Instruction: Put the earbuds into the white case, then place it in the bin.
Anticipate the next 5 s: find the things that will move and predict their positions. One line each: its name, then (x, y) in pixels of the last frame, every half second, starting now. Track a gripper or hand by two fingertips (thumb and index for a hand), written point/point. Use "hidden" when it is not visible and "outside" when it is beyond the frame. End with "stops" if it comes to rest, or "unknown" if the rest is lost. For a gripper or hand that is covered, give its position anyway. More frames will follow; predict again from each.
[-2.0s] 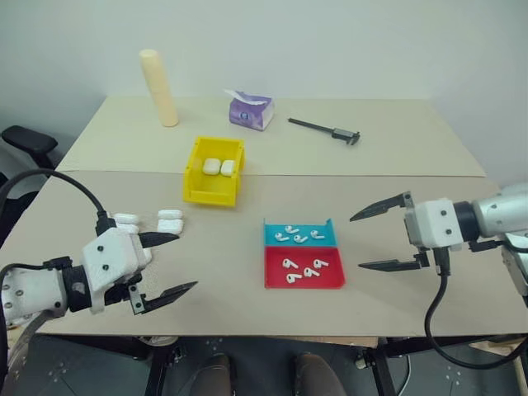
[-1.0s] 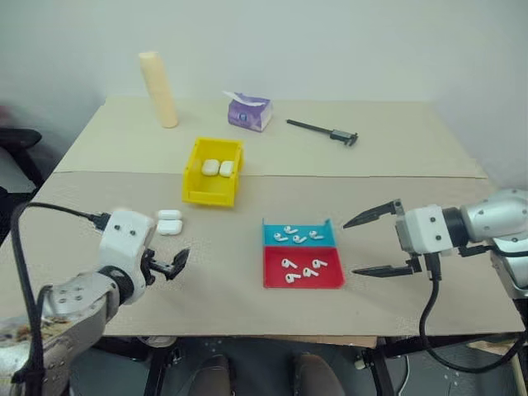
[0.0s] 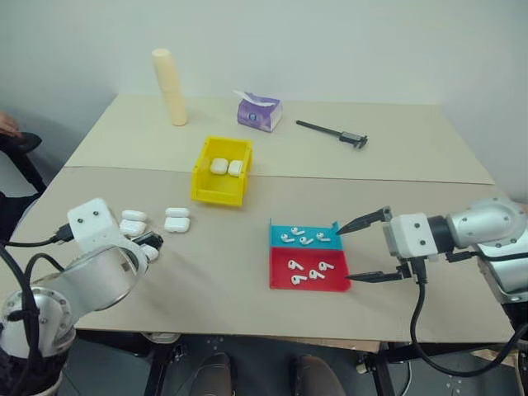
white earbud case: (145, 249) (145, 249) (145, 249) (145, 249) (145, 249) (145, 249) (144, 248) (152, 227) (193, 182) (235, 219) (241, 259)
left gripper: (118, 252)/(159, 247) (120, 252)/(159, 248) (124, 252)/(165, 250) (126, 252)/(166, 250) (126, 252)/(165, 250) (130, 252)/(162, 251) (133, 252)/(158, 252) (140, 230)/(166, 234) (179, 180)/(210, 194) (222, 211)/(251, 235) (231, 247)/(255, 277)
right gripper: (336, 233)/(345, 277) (336, 236)/(344, 280) (337, 239)/(345, 284) (338, 240)/(346, 284) (339, 242)/(346, 285) (339, 243)/(347, 288) (340, 245)/(347, 290) (341, 237)/(348, 281) (345, 213)/(349, 259) (340, 223)/(349, 267) (323, 243)/(332, 281)
human hand: (14, 135)/(23, 136) (10, 153)/(17, 158) outside outside (16, 180)/(26, 177) (18, 178)/(32, 178) (18, 177)/(29, 178) (14, 177)/(25, 176) (13, 177)/(23, 175) (7, 180)/(16, 179) (4, 183)/(12, 181)

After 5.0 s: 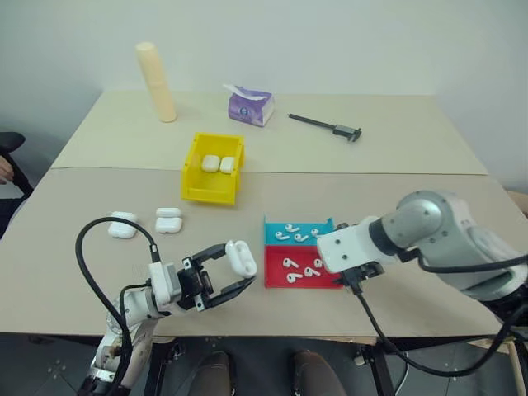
white earbud case: (241, 259) (238, 264) (236, 267) (235, 269) (234, 269) (234, 269) (234, 250) (242, 238) (253, 236) (260, 234) (261, 235)
white earbud: (311, 272) (311, 272) hidden hidden hidden hidden (304, 242) (297, 214) (280, 208) (265, 209) (266, 216)
left gripper: (231, 247)/(255, 277) (229, 252)/(252, 281) (226, 255)/(249, 285) (226, 256)/(248, 286) (225, 256)/(248, 286) (225, 257)/(248, 286) (223, 237)/(250, 269) (231, 226)/(260, 262) (242, 222)/(270, 262) (249, 220)/(277, 262) (250, 221)/(279, 262)
right gripper: (323, 243)/(332, 281) (316, 255)/(322, 282) (309, 262)/(314, 281) (309, 263)/(312, 281) (309, 266)/(312, 279) (309, 268)/(311, 277) (303, 242)/(302, 253) (291, 207)/(290, 223) (274, 199)/(273, 217) (259, 198)/(259, 217) (263, 202)/(262, 224)
human hand: (4, 183)/(12, 181) (2, 185)/(10, 181) (2, 185)/(9, 181) (2, 185)/(10, 181) (2, 185)/(10, 181) (4, 187)/(12, 183) (14, 174)/(20, 169) (17, 177)/(21, 172) (16, 182)/(20, 176) stops

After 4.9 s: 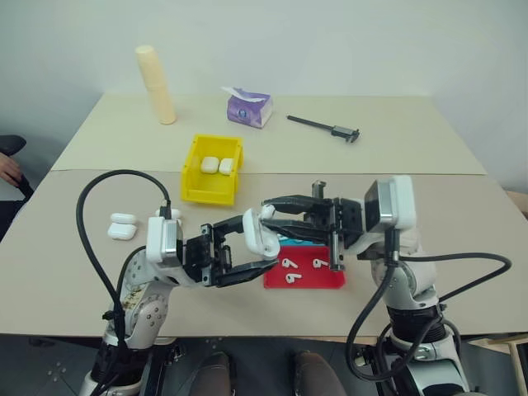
white earbud case: (261, 234) (262, 237) (236, 246) (226, 257) (235, 264) (238, 262) (238, 260) (239, 261) (239, 261) (239, 261) (242, 248)
white earbud: (266, 214) (266, 224) (239, 235) (227, 246) (236, 253) (238, 252) (239, 249) (240, 250) (240, 250) (240, 249) (243, 237)
white earbud: hidden hidden (316, 234) (316, 234) (316, 234) (316, 234) (316, 234) (316, 234) (316, 234) (316, 233) (311, 218)
left gripper: (250, 220)/(279, 262) (252, 222)/(279, 264) (226, 234)/(251, 269) (216, 245)/(239, 277) (226, 252)/(248, 283) (229, 250)/(250, 281) (229, 247)/(250, 279) (230, 248)/(251, 279) (230, 248)/(251, 280) (230, 248)/(252, 279) (232, 236)/(255, 267)
right gripper: (262, 202)/(261, 221) (266, 204)/(266, 233) (289, 197)/(291, 223) (304, 203)/(306, 224) (312, 223)/(315, 241) (312, 226)/(315, 242) (313, 227)/(315, 241) (313, 228)/(315, 240) (313, 229)/(315, 239) (313, 229)/(315, 237) (309, 214)/(310, 223)
human hand: (16, 185)/(21, 179) (18, 185)/(22, 177) (16, 186)/(20, 178) (15, 186)/(19, 179) (12, 186)/(17, 181) (6, 187)/(10, 181) (2, 181)/(7, 178) (3, 180)/(7, 175) (3, 179)/(7, 172) (2, 180)/(4, 170) (2, 181)/(6, 168)

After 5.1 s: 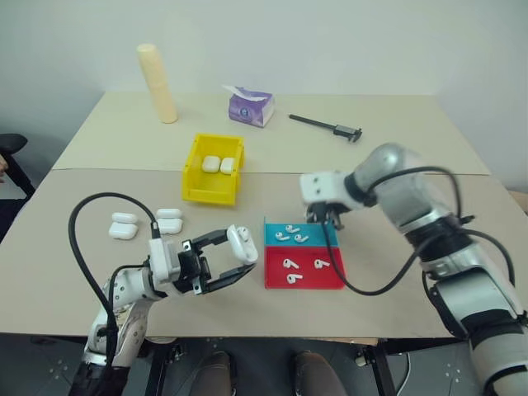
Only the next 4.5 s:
white earbud case: (243, 245) (253, 222) (267, 211) (269, 214) (271, 217) (273, 216) (292, 207) (303, 205) (300, 199) (252, 129)
white earbud: (243, 233) (256, 211) (272, 200) (273, 203) (275, 205) (278, 204) (295, 198) hidden hidden hidden
white earbud: (310, 215) (318, 160) (309, 191) (289, 209) (280, 218) (282, 223) (299, 213) (309, 210) hidden hidden
left gripper: (232, 233)/(256, 264) (242, 212)/(269, 247) (256, 200)/(283, 239) (258, 205)/(285, 241) (260, 208)/(285, 244) (263, 206)/(289, 242) (283, 198)/(303, 232) (292, 194)/(313, 227) (288, 187)/(309, 219) (240, 127)/(266, 145)
right gripper: (308, 210)/(309, 219) (316, 155)/(313, 167) (307, 185)/(302, 200) (288, 201)/(282, 218) (281, 210)/(275, 227) (286, 205)/(285, 228) (293, 159)/(292, 163) (265, 188)/(264, 193) (281, 185)/(279, 190) (312, 162)/(312, 165)
human hand: (2, 181)/(7, 167) (3, 179)/(8, 169) (3, 179)/(7, 170) (3, 177)/(8, 166) (5, 179)/(11, 165) (5, 179)/(11, 163) (3, 175)/(8, 162) (3, 175)/(9, 162) (4, 174)/(10, 162) (8, 172)/(15, 160)

